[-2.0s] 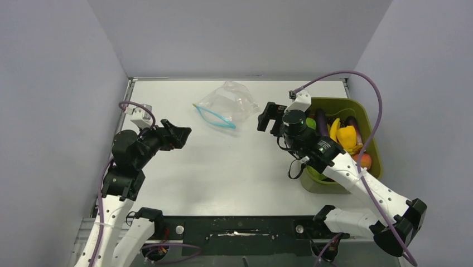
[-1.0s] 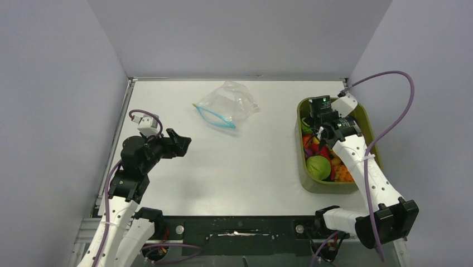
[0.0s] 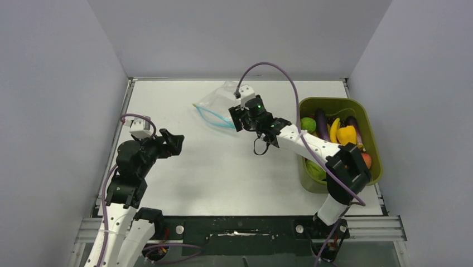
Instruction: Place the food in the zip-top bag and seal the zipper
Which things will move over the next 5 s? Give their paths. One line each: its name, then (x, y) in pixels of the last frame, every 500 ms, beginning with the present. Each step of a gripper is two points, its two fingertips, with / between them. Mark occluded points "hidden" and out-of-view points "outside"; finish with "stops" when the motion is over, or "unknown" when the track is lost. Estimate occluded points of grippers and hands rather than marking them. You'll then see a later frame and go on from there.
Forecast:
clear zip-top bag with blue zipper: (228, 104) (229, 102) (230, 99) (229, 97) (227, 95) (225, 94) (225, 94) (225, 94) (225, 94) (218, 100) (213, 105)
right gripper: (237, 131)/(249, 130) (227, 128)/(239, 125) (222, 122)/(234, 117) (220, 120)/(234, 111) (219, 122)/(235, 108) (217, 124)/(236, 105) (217, 120)/(234, 102) (217, 116)/(234, 100) (223, 114)/(237, 103) (230, 115)/(236, 109) (234, 118)/(235, 115)

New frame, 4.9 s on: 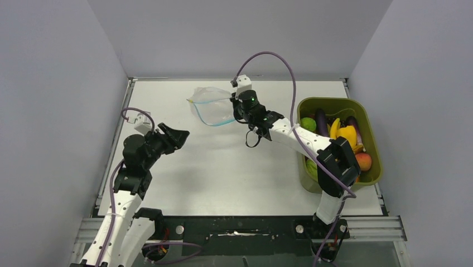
clear zip-top bag with blue zipper: (213, 105) (212, 105) (207, 113) (211, 106) (205, 106) (194, 113) (197, 118) (204, 125) (202, 122) (200, 124) (199, 127)
left gripper: (189, 133)/(160, 123) (197, 122)/(166, 114) (197, 115)/(167, 106) (197, 114)/(166, 104) (194, 115)/(187, 111) (189, 114)/(187, 112) (191, 118)/(189, 116) (189, 124)/(187, 122) (190, 124)/(188, 122) (190, 126)/(188, 124) (189, 129)/(188, 127)
right gripper: (235, 117)/(236, 114) (228, 124)/(228, 121) (224, 131)/(223, 128) (225, 129)/(224, 127) (220, 132)/(218, 129) (214, 128)/(210, 119) (211, 123)/(208, 115) (227, 121)/(225, 113) (225, 123)/(219, 114) (255, 121)/(255, 118) (293, 118)/(300, 122)

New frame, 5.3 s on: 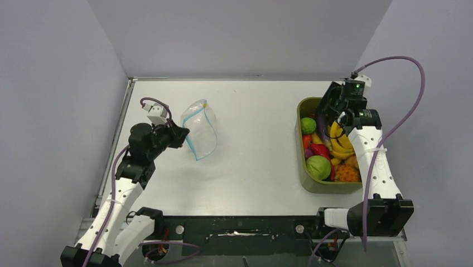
small bumpy green fruit: (308, 125) (308, 125) (308, 125) (308, 125) (307, 124) (313, 120) (303, 114) (284, 107) (255, 113) (225, 126) (212, 131)
right gripper: (319, 116)/(330, 125) (314, 115)/(326, 131) (311, 112)/(323, 136) (308, 113)/(319, 136) (309, 114)/(317, 134) (314, 110)/(321, 130) (303, 107)/(310, 124) (281, 103)/(289, 117) (250, 112)/(261, 124) (221, 126)/(234, 136) (207, 131)/(221, 140)

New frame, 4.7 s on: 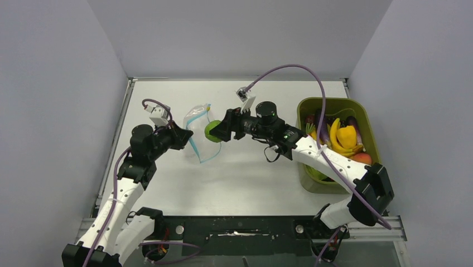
small bumpy green fruit: (215, 131) (211, 131) (217, 133) (211, 137) (188, 146) stops
right gripper: (211, 131)/(225, 141) (205, 131)/(219, 140) (213, 123)/(217, 142) (210, 126)/(214, 145) (208, 135)/(214, 145) (236, 120)/(239, 132) (266, 109)/(268, 121) (300, 112)/(305, 120) (313, 120)/(326, 122) (313, 123)/(327, 123) (314, 124)/(327, 123)

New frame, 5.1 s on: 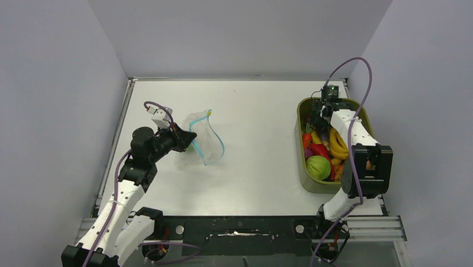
clear zip-top bag with blue zipper: (200, 139) (200, 139) (200, 139) (200, 139) (201, 139) (203, 139) (214, 136) stops
small bumpy green fruit: (188, 146) (188, 146) (188, 146) (188, 146) (189, 146) (192, 146) (208, 146) (210, 144) (211, 142) stops
long dark purple eggplant: (322, 126) (322, 127) (321, 127) (321, 123) (320, 114) (310, 100) (280, 101) (254, 111) (229, 121) (211, 130) (209, 134)
left gripper: (197, 136)/(195, 133) (197, 136)/(195, 133) (197, 136)/(195, 133) (197, 136)/(195, 133) (197, 136)/(195, 133) (199, 135)/(198, 132) (206, 129)/(205, 127) (206, 131)/(205, 129) (207, 132)/(205, 130) stops
right gripper: (314, 125)/(327, 123) (315, 125)/(326, 123) (315, 125)/(326, 123) (315, 120)/(326, 119) (312, 110)/(325, 109) (301, 98)/(316, 97) (270, 99)/(284, 103) (247, 112)/(258, 108) (223, 125)/(231, 113) (206, 135)/(211, 117) (205, 142)/(206, 123)

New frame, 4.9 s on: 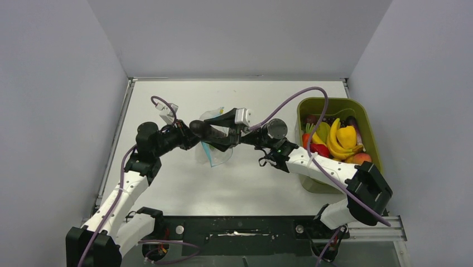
small bumpy green fruit: (211, 140) (212, 139) (211, 138) (211, 138) (210, 137) (209, 136) (215, 133) (221, 130) (215, 131) stops
long dark purple eggplant: (209, 132) (209, 140) (211, 144) (213, 148) (215, 152) (216, 156) (219, 151) (222, 146) (219, 147) (218, 149) (217, 151)
right gripper: (205, 141)/(206, 121) (204, 147)/(206, 131) (209, 148)/(210, 133) (214, 149)/(214, 136) (219, 149)/(217, 138) (224, 150)/(221, 141) (229, 139)/(226, 133) (233, 127)/(231, 124) (232, 130)/(230, 126) (250, 128)/(247, 122) (267, 127)/(263, 117)

